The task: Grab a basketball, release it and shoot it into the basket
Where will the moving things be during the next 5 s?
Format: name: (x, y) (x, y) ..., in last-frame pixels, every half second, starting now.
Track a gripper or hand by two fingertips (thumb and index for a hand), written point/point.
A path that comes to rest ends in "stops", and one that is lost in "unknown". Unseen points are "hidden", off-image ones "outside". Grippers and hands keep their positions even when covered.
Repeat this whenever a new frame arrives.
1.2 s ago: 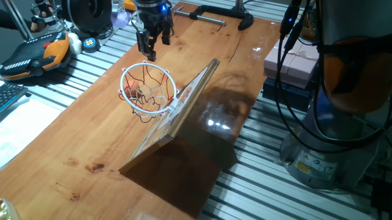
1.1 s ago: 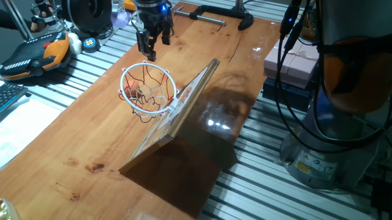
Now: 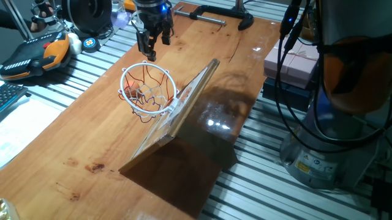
gripper: (152, 60)/(167, 44) (152, 60)/(167, 44) (152, 60)/(167, 44) (152, 60)/(167, 44) (152, 60)/(167, 44) (157, 60)/(164, 48) (161, 56)/(162, 53) stops

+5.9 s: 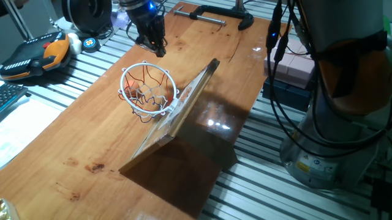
gripper: (162, 54)/(162, 54) (157, 56)/(157, 56) (145, 64)/(145, 64) (136, 69)/(136, 69) (135, 72)/(136, 70) (135, 71)/(135, 71) (132, 73)/(133, 71) (123, 81)/(131, 73) (118, 87)/(132, 73) (121, 90)/(135, 77) (122, 92)/(135, 79)

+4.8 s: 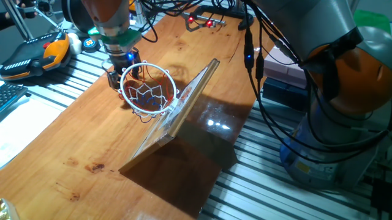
small orange basketball: (132, 89) (132, 89) (131, 84) (131, 77) (132, 68) (133, 62) (133, 62) (133, 62) (134, 62) (133, 62) (130, 59)
gripper: (121, 92)/(136, 78) (124, 92)/(134, 83) (123, 89)/(131, 82) (123, 80)/(132, 73) (125, 68)/(135, 62) (126, 64)/(136, 58) (126, 65)/(136, 58) (127, 65)/(136, 57) (128, 65)/(135, 57) (126, 65)/(134, 58) (123, 62)/(133, 54)

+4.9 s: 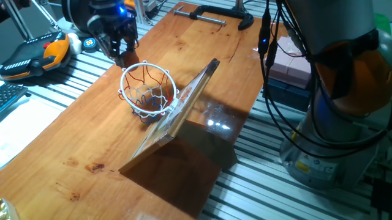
small orange basketball: (129, 61) (132, 52) (138, 50) (143, 49) (147, 52) (149, 58) (149, 61) (149, 63) (149, 63) (136, 71) (70, 105)
gripper: (122, 64)/(132, 56) (125, 54)/(136, 46) (130, 50)/(142, 42) (136, 50)/(148, 42) (141, 55)/(153, 46) (141, 61)/(155, 54) (140, 64)/(156, 57) (139, 65)/(156, 59) (139, 65)/(156, 59) (135, 65)/(159, 57) (135, 65)/(159, 57)

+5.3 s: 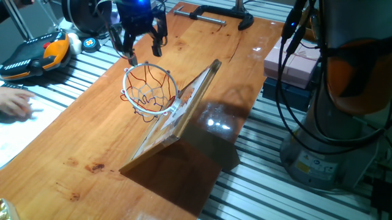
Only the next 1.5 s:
small orange basketball: (22, 111) (28, 110) (31, 110) (32, 111)
human hand: (34, 95)/(30, 110) (25, 94)/(33, 100) (18, 89)/(25, 94) outside
gripper: (135, 63)/(157, 55) (134, 45)/(147, 40) (139, 38)/(140, 37) (139, 36)/(139, 36)

